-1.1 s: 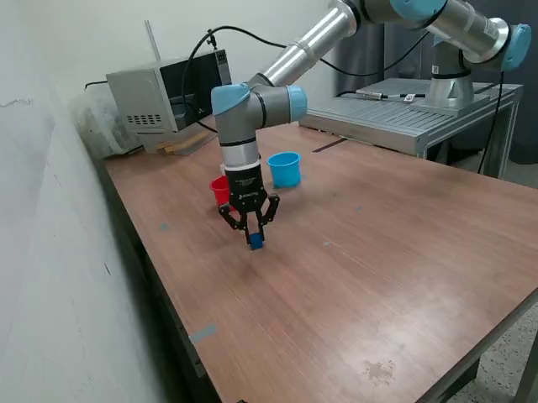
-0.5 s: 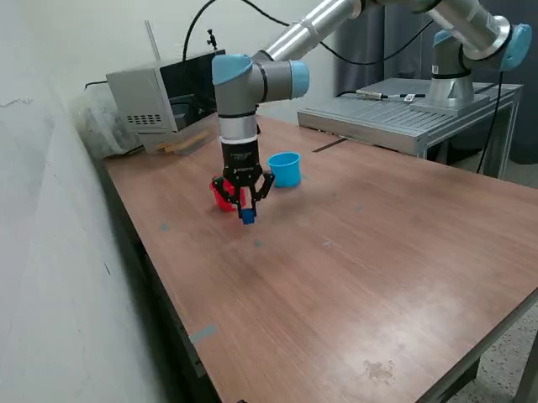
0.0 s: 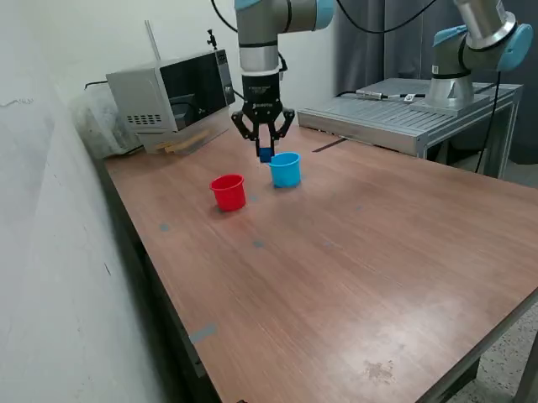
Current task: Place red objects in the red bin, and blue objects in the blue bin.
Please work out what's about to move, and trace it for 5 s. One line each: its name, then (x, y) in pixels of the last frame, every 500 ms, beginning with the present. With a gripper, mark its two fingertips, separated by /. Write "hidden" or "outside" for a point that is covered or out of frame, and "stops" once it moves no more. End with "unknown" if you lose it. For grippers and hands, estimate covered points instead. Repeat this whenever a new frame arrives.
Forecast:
blue cube: (266, 154) (288, 120) (281, 120) (275, 119) (277, 129) (280, 141) (283, 154) hidden hidden hidden hidden
gripper: (266, 156)/(266, 156) (288, 121)/(288, 121) (277, 114)/(277, 114) (273, 119)/(273, 119) (285, 130)/(285, 130) (284, 144)/(284, 144) (283, 151)/(283, 151) (269, 145)/(294, 147) (284, 115)/(312, 118) (307, 69)/(335, 72) (329, 33)/(354, 35)

